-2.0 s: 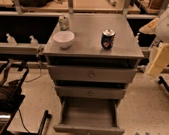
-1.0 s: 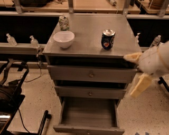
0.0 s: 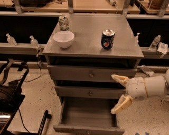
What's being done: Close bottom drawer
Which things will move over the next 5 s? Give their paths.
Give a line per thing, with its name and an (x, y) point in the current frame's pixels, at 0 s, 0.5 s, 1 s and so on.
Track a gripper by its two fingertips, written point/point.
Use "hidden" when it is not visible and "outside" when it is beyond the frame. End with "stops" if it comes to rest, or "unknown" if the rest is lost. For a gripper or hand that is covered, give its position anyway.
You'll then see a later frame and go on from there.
white robot gripper with yellow fingers: (112, 76)/(111, 112) (109, 78)/(108, 113) (104, 82)/(101, 116) (98, 90)/(95, 123) (96, 100)/(94, 130) (100, 105)/(96, 132) (100, 106)/(95, 132) (99, 104)/(95, 131) (99, 104)/(97, 130) (104, 105)/(100, 129) (105, 106)/(100, 130)

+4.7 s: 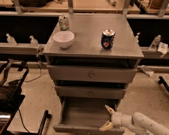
white robot gripper with yellow fingers: (105, 105)/(100, 129) (105, 106)/(100, 130) (105, 107)/(101, 131) (106, 109)/(102, 132) (106, 111)/(102, 134) (106, 112)/(102, 133) (105, 114)/(101, 131) (105, 115)/(102, 131) (107, 114)/(102, 131) (106, 114)/(102, 131) (106, 116)/(102, 131)

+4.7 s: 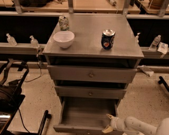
white robot gripper with yellow fingers: (106, 114)/(102, 131) (106, 117)/(102, 131) (105, 120)/(102, 131) (104, 122)/(102, 131) (104, 122)/(102, 131) (105, 118)/(102, 131) (107, 114)/(102, 131) (109, 111)/(102, 132) (106, 110)/(99, 134) (101, 117)/(97, 129) (99, 123)/(97, 129)

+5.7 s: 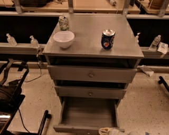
white robot gripper with yellow fingers: (100, 129)/(99, 131) outside outside outside outside (99, 130)/(98, 131) (97, 129)/(97, 130) (97, 131)/(97, 133) (97, 133)/(97, 134) (97, 132)/(97, 134) (97, 130)/(96, 132)

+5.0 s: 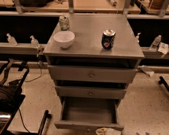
grey wooden drawer: (89, 113) (89, 110) (89, 108) (90, 107) (90, 107) (90, 107) (90, 107) (90, 105) (90, 102) (90, 101) (90, 100)
white robot gripper with yellow fingers: (97, 130)/(96, 132) (96, 126)/(96, 128) (97, 124)/(96, 125) (95, 122)/(95, 123) (95, 124)/(95, 126) (96, 127)/(96, 129) (96, 129)/(96, 131) (95, 122)/(94, 123) (94, 118)/(93, 119) (94, 117)/(93, 118) (94, 115)/(93, 116)

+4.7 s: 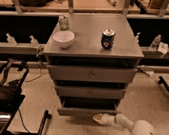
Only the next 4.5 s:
grey wooden drawer: (90, 101) (90, 100) (90, 98) (90, 98) (90, 96) (90, 96) (90, 95) stops
white robot gripper with yellow fingers: (93, 116)/(93, 118) (94, 115)/(93, 116) (94, 113)/(93, 114) (93, 112)/(92, 113) (92, 110)/(92, 112) (93, 109)/(92, 110) (93, 108)/(93, 109) (93, 107)/(93, 108) (93, 108)/(93, 109) (94, 112)/(94, 113)

